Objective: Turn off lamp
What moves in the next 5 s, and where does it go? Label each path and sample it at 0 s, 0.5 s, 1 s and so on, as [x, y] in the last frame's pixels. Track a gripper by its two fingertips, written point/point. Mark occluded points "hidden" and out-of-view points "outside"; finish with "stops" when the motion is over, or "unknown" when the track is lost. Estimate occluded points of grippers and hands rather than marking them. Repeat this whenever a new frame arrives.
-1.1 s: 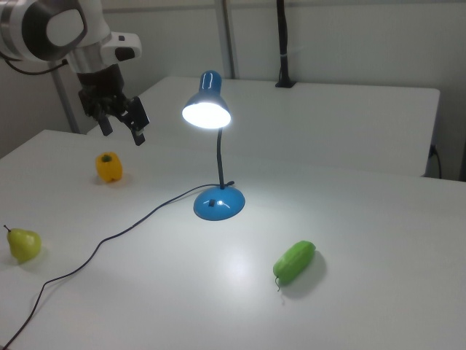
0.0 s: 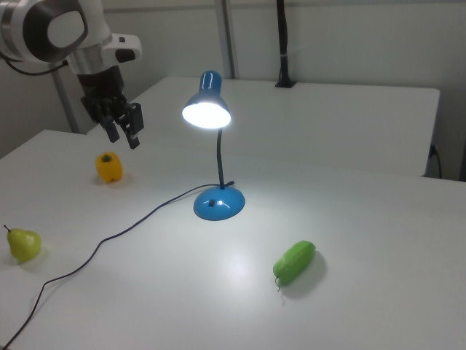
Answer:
black two-finger robot gripper: [114, 141]/[133, 147] [118, 149]/[131, 152] [122, 156]/[128, 157] [138, 168]/[142, 168] [163, 182]/[167, 182] [189, 196]/[192, 196] [200, 201]/[203, 201] [207, 202]/[210, 202] [209, 205]/[212, 205] [207, 209]/[211, 209] [205, 214]/[209, 213]

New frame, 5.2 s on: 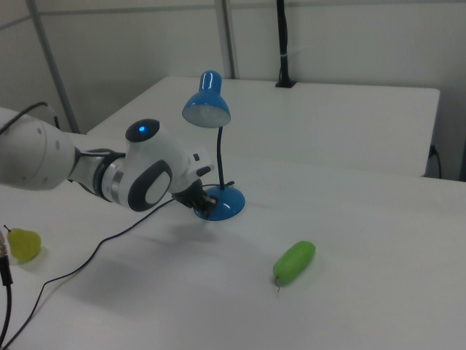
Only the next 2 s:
black two-finger robot gripper: [205, 215]/[208, 215] [147, 211]/[167, 216] [115, 179]/[142, 187] [87, 143]/[120, 152] [92, 135]/[128, 143]

